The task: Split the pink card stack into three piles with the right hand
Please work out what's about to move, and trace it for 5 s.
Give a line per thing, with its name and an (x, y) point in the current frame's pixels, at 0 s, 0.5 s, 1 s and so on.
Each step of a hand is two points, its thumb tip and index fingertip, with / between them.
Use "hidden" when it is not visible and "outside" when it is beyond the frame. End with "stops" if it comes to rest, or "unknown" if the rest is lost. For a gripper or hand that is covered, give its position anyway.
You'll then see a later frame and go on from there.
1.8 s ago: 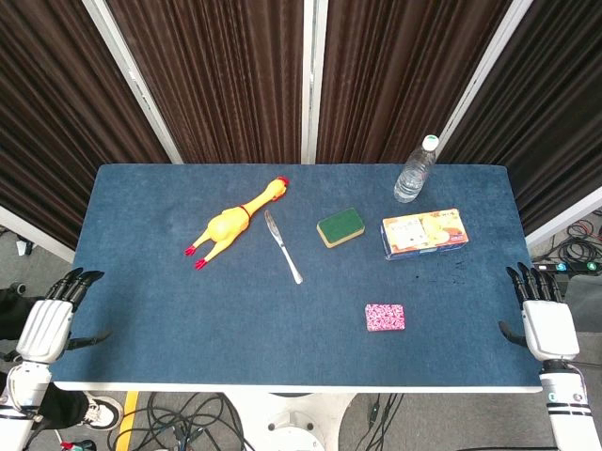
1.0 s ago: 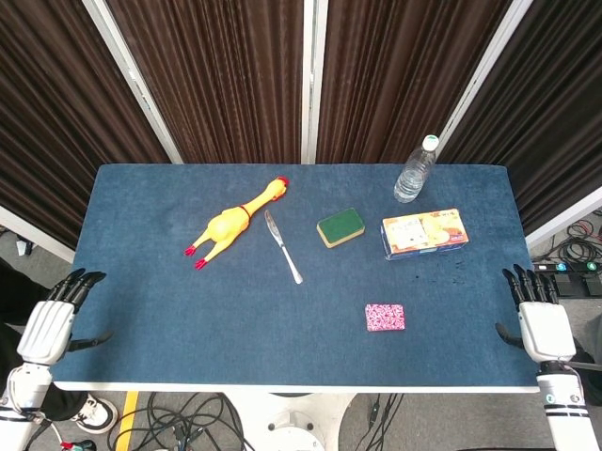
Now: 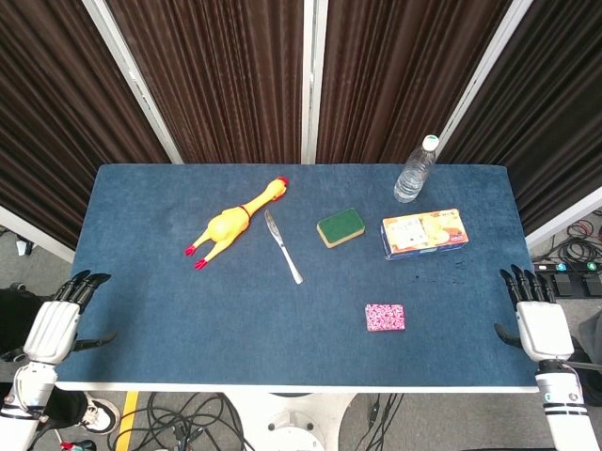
left robot hand: (117, 334)/(111, 275) (117, 335)/(112, 277) (113, 335)/(107, 277) (109, 335)/(102, 276) (106, 335)/(97, 277) stops
right robot hand: (495, 323)/(499, 270) (487, 328)/(486, 286) (444, 334)/(433, 296) (409, 334)/(391, 296) (395, 333)/(374, 294) (391, 332)/(372, 296) (390, 332)/(372, 298) (387, 332)/(369, 299) stops

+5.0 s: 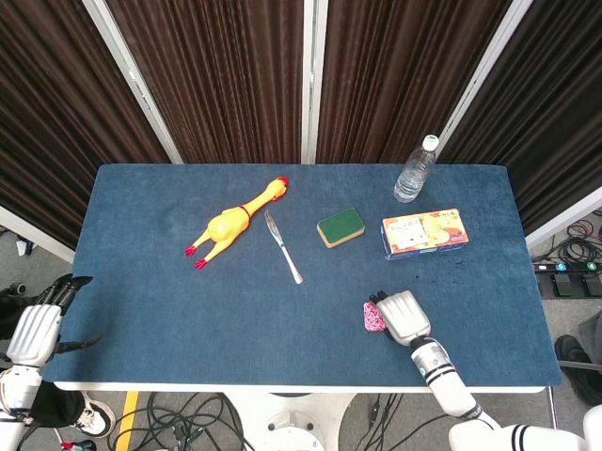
pink patterned card pile: (382, 315) (379, 312) (374, 304) (355, 282) (347, 277) stops
right robot hand: (385, 330)/(371, 298) (382, 327)/(369, 295) (376, 320)/(363, 288) (359, 296)/(344, 265) (350, 291)/(334, 262) (351, 291)/(330, 255) (367, 304)/(346, 264) (389, 323)/(370, 283) (391, 328)/(372, 290) (389, 329)/(371, 292) (388, 332)/(371, 296)

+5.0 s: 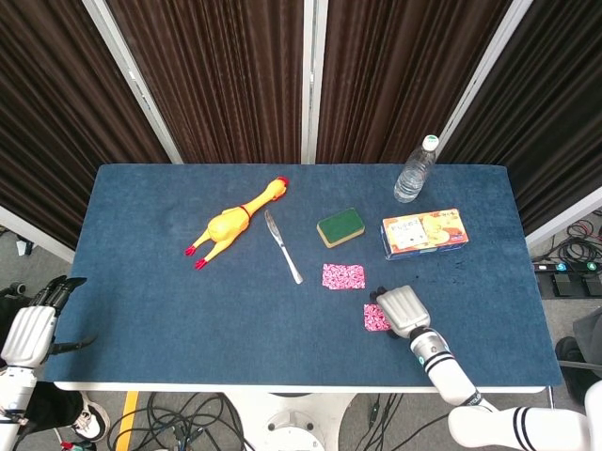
pink patterned card pile: (384, 318) (384, 318) (383, 317) (382, 316) (381, 314) (380, 312) (355, 313) (327, 322) stops
right robot hand: (388, 332)/(371, 296) (387, 332)/(370, 297) (386, 331)/(370, 296) (384, 329)/(369, 296) (383, 328)/(369, 295) (382, 327)/(367, 293) (359, 328)/(341, 294) (332, 337)/(311, 304) (328, 339)/(304, 304) (340, 331)/(313, 289) (423, 319)/(407, 273)

